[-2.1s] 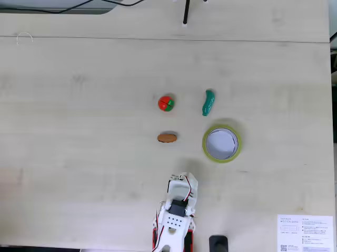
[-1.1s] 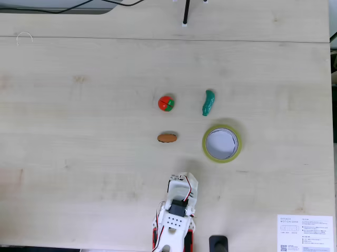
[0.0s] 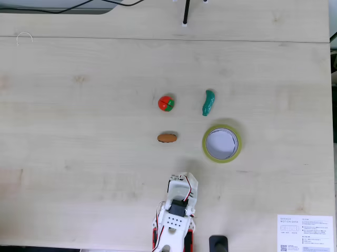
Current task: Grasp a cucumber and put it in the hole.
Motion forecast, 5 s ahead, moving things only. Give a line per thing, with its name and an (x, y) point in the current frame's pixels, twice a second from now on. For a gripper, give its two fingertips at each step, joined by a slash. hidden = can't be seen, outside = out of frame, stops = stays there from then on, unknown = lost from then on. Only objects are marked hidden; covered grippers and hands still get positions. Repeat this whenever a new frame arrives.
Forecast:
gripper: (190, 175)/(190, 175) (190, 175)/(190, 175) (190, 175)/(190, 175) (190, 175)/(190, 175) (192, 169)/(192, 169) (197, 156)/(191, 153) (206, 124)/(186, 116) (210, 108)/(187, 100) (213, 100)/(190, 95) (221, 104)/(200, 101) (221, 103)/(206, 100)

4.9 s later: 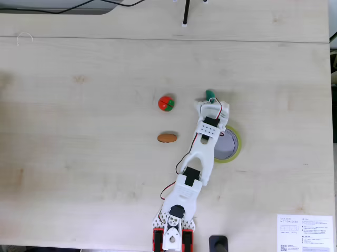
green toy cucumber: (209, 103) (210, 103) (212, 104) (215, 103) (219, 94) (229, 105) (223, 133) (222, 140) (221, 143) (219, 143) (218, 143)
gripper: (220, 104)/(203, 101) (221, 102)/(212, 101) (219, 105)/(214, 104) (219, 104)/(215, 103) (224, 93)/(220, 91) (236, 104)/(231, 102) (231, 131)/(226, 129) (228, 135)/(224, 133) (228, 135)/(204, 124) (225, 143)/(200, 131) (214, 159)/(192, 147)

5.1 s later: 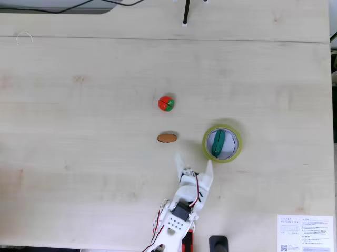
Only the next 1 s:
gripper: (211, 162)/(191, 151) (197, 167)/(192, 165) (193, 177)/(193, 177)

